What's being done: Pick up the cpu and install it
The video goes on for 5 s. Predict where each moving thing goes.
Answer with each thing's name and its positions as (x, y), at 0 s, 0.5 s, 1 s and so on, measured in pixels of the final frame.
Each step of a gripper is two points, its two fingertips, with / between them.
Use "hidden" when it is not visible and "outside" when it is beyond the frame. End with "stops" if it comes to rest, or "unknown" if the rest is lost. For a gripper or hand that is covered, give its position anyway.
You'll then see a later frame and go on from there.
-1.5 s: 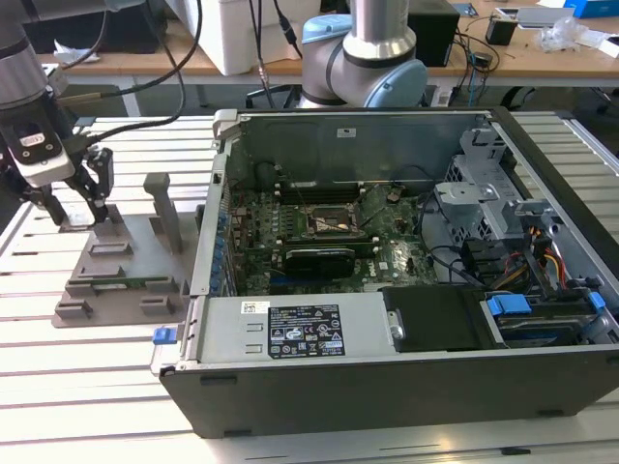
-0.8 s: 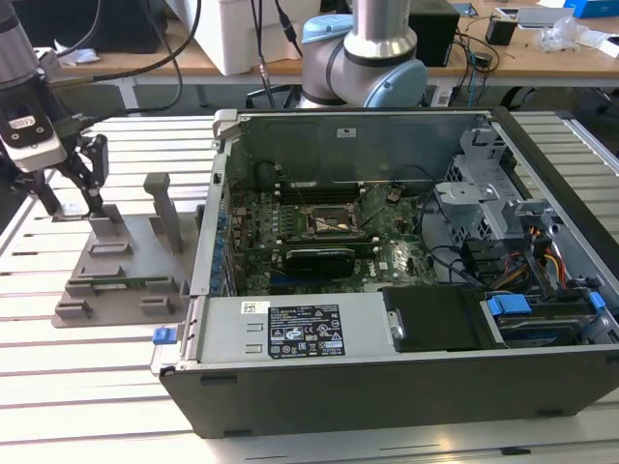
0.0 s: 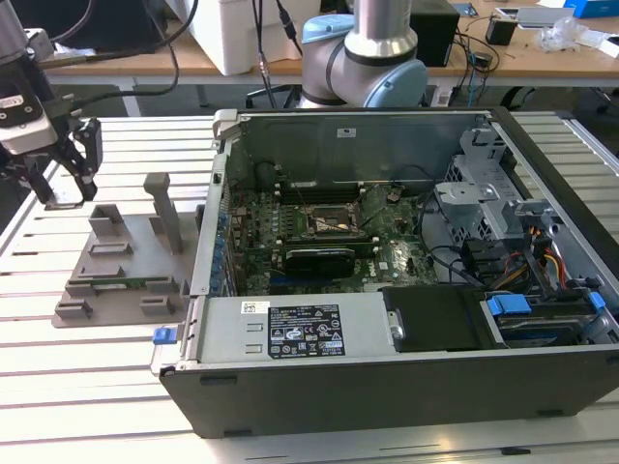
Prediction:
square silver CPU: (65, 196) (58, 183) (50, 170) (43, 158) (37, 147) (33, 140) (32, 131) (37, 131) (62, 130) (94, 129) (116, 129)
gripper: (88, 196)/(51, 198) (82, 184)/(44, 186) (76, 172)/(37, 174) (70, 159)/(29, 161) (65, 149)/(23, 151) (61, 141)/(18, 143) (59, 132)/(17, 134) (62, 132)/(19, 134) (84, 132)/(42, 133) (121, 131)/(79, 133) (141, 131)/(100, 132)

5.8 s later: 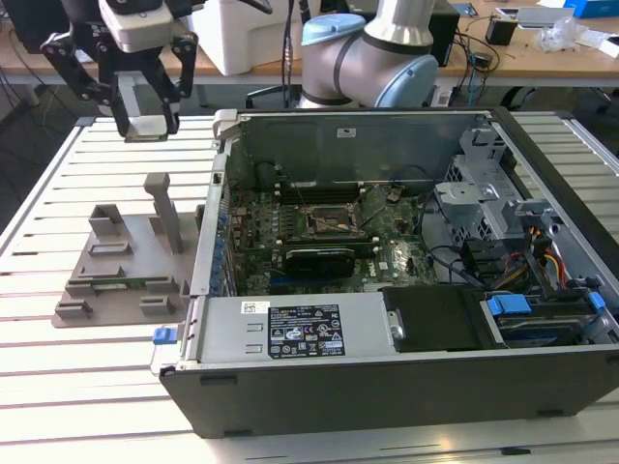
square silver CPU: (147, 128) (162, 131) (176, 133) (189, 136) (199, 140) (212, 145) (230, 150) (258, 155) (276, 159) (291, 164) (302, 169)
gripper: (172, 131)/(131, 132) (191, 133)/(151, 134) (200, 136)/(160, 137) (209, 138)/(170, 139) (221, 142)/(182, 142) (236, 148)/(198, 148) (252, 153)/(215, 153) (274, 157)/(238, 158) (292, 162)/(258, 162) (307, 168)/(274, 167) (317, 172)/(285, 171)

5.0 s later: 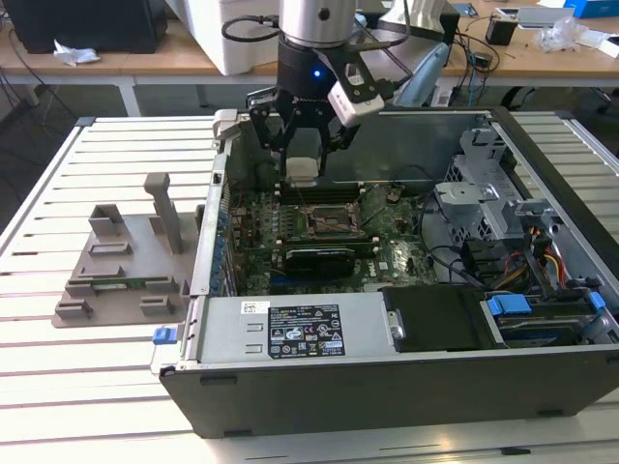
square silver CPU: (302, 169) (319, 172) (330, 175) (338, 179) (339, 180) (340, 182) stops
gripper: (317, 172)/(285, 171) (331, 174)/(300, 173) (346, 177)/(317, 177) (351, 180)/(321, 180) (351, 184)/(322, 183) stops

